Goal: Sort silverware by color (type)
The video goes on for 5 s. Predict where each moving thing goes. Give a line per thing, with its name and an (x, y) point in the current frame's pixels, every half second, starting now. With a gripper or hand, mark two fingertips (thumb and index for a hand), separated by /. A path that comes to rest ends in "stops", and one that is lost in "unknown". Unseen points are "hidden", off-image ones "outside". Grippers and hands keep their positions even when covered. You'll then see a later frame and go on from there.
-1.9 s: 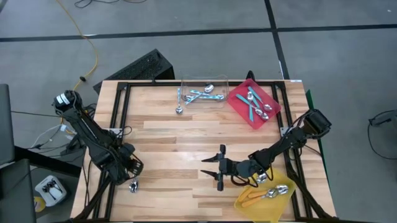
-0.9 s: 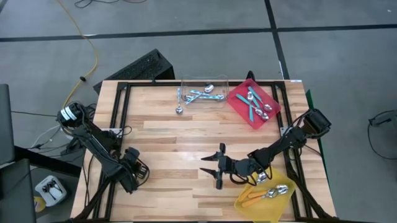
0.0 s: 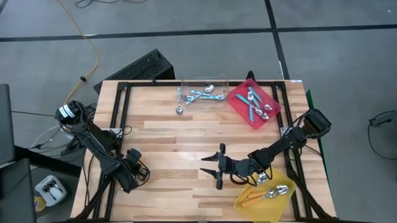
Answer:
orange-handled spoon: hidden (148, 170) (156, 169) (174, 167) (185, 169) (186, 173) (185, 177) stops
robot's left gripper: (137, 165)/(139, 166) (145, 164)/(146, 165) (162, 162)/(163, 163) (181, 163)/(181, 164) (191, 166)/(191, 167) (193, 171)/(193, 173) (192, 174)/(191, 176) stops
robot's right gripper: (200, 168)/(201, 159) (199, 167)/(200, 158) (206, 169)/(206, 159) (214, 168)/(216, 158) (220, 171)/(222, 160) (209, 170)/(210, 159) (197, 175)/(197, 161) (195, 183)/(193, 170) (196, 185)/(192, 171) (195, 182)/(192, 171) (193, 175)/(192, 173)

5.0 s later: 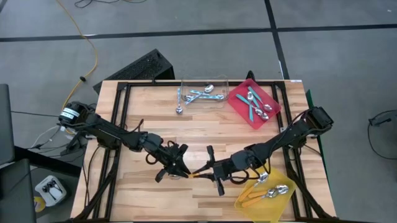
orange-handled spoon: (184, 176) (184, 177) (192, 183) (212, 185) (239, 181) (262, 179) hidden hidden hidden hidden (265, 197)
robot's left gripper: (190, 175)/(189, 176) (191, 175)/(187, 181) (192, 173)/(186, 182) (195, 166)/(189, 175) (194, 164)/(190, 172) (194, 163)/(191, 171) (195, 161)/(192, 169) stops
robot's right gripper: (193, 175)/(192, 173) (193, 176)/(193, 174) (198, 184)/(198, 182) (214, 189)/(214, 186) (241, 176)/(240, 173) (264, 175)/(264, 174) (264, 177)/(265, 175) (258, 186)/(259, 185) (257, 189)/(258, 187) (257, 190)/(258, 188) (255, 187)/(255, 185)

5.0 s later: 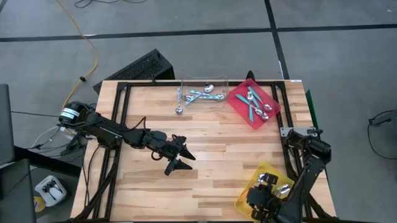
orange-handled spoon: (265, 197) (265, 196) (265, 195) (264, 191) (263, 189) (263, 188) hidden hidden hidden hidden hidden
blue-and-white patterned spoon: (179, 101) (179, 101) (179, 101) (179, 101) (179, 101) (179, 101) (179, 101) (179, 101) (177, 100) (174, 105) (178, 132)
robot's left gripper: (195, 160)/(192, 168) (195, 160)/(192, 168) (195, 160)/(192, 168) (195, 160)/(192, 168) (195, 160)/(192, 169) (176, 119)/(181, 127) (178, 113)/(179, 121) (179, 110)/(180, 118) (178, 112)/(178, 115) (173, 116)/(173, 116) (177, 138)/(177, 138)
robot's right gripper: (255, 187)/(255, 185) (255, 190)/(256, 187) (254, 193)/(254, 191) (253, 196)/(254, 191) (250, 196)/(251, 189) (237, 180)/(238, 173) (235, 178)/(236, 171) (234, 176)/(235, 169) (230, 179)/(232, 172) (228, 181)/(229, 173) (226, 183)/(227, 175)

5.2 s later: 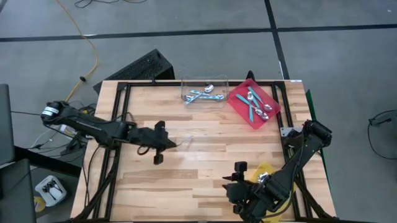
blue-and-white patterned spoon: (181, 143) (186, 148) (186, 150) (186, 152) (185, 153) (185, 153) (186, 154) (188, 154) (194, 135) (196, 106) (200, 90)
robot's left gripper: (176, 145)/(176, 145) (175, 152)/(175, 152) (173, 159)/(173, 159) (174, 159)/(174, 159) (174, 157)/(174, 157) (174, 157)/(174, 157) (174, 157)/(174, 157) (173, 156)/(172, 162) (172, 143)/(172, 151) stops
robot's right gripper: (223, 184)/(223, 177) (204, 174)/(205, 162) (191, 167)/(190, 154) (186, 166)/(185, 154) (190, 167)/(189, 154) (188, 156)/(188, 144) (189, 152)/(189, 150) (192, 153)/(192, 151) (199, 130)/(199, 129) (203, 104)/(203, 103) (202, 89)/(202, 88)

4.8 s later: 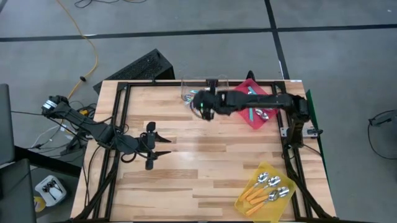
human hand: outside outside (220, 217)/(223, 210) (224, 213)/(227, 206) (226, 210)/(229, 203) (226, 209)/(230, 202) (224, 209)/(229, 202) outside outside outside outside
robot's right gripper: (204, 95)/(204, 93) (200, 86)/(200, 85) (204, 88)/(204, 87) (207, 90)/(207, 89) (208, 90)/(208, 88) (208, 91)/(209, 89) (208, 92)/(209, 87) (208, 85)/(209, 79) (221, 95)/(222, 88) (230, 140)/(230, 131) (224, 150)/(222, 142)

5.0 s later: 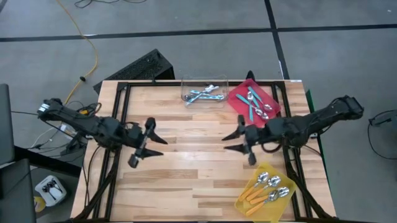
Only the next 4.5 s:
robot's left gripper: (168, 145)/(164, 154) (150, 138)/(145, 147) (142, 130)/(138, 139) (146, 131)/(143, 138) (151, 142)/(147, 149) (153, 143)/(150, 150) stops
robot's right gripper: (224, 150)/(222, 142) (253, 134)/(251, 127) (263, 129)/(261, 122) (259, 126)/(258, 120) (249, 136)/(249, 130) (248, 137)/(248, 131) (246, 139)/(246, 133) stops

